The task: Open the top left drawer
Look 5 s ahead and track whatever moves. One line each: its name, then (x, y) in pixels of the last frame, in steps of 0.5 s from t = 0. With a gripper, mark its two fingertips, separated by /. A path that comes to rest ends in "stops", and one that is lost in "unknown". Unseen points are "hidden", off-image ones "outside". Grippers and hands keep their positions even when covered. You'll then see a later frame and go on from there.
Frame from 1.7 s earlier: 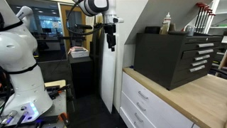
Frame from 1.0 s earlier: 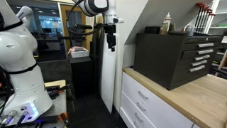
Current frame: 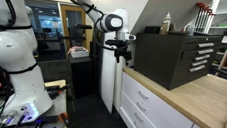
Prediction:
gripper: (127, 65)/(119, 63) (136, 68)/(126, 66) (136, 68)/(126, 66) (137, 74)/(126, 73) (139, 83)/(128, 82) (141, 87)/(130, 88) (138, 89)/(128, 90) (138, 89)/(127, 91) (137, 92)/(127, 94) (139, 94)/(130, 98) (141, 93)/(132, 97)

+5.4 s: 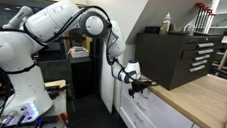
gripper: (142, 93)/(134, 97) (144, 93)/(136, 97) (145, 94)/(137, 99) (145, 94)/(137, 99) (143, 92)/(136, 97) (142, 94)/(135, 99) (144, 94)/(137, 99) (146, 94)/(139, 100) (143, 95)/(136, 101) (143, 96)/(136, 102) (143, 96)/(139, 99)

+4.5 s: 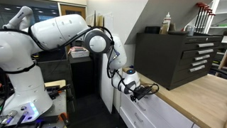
white drawer with metal handle: (152, 103) (152, 103) (152, 103) (152, 103) (152, 104) (151, 104) (149, 104) (146, 105) (145, 105) stops
gripper: (143, 96)/(136, 102) (143, 96)/(139, 100) (143, 96)/(142, 97) (143, 96)/(142, 97) (142, 96)/(141, 97) (141, 96)/(140, 97) (137, 98)/(136, 99) (130, 100)/(129, 101) (128, 95)/(122, 99) (132, 83)/(125, 89) (138, 79)/(129, 83)

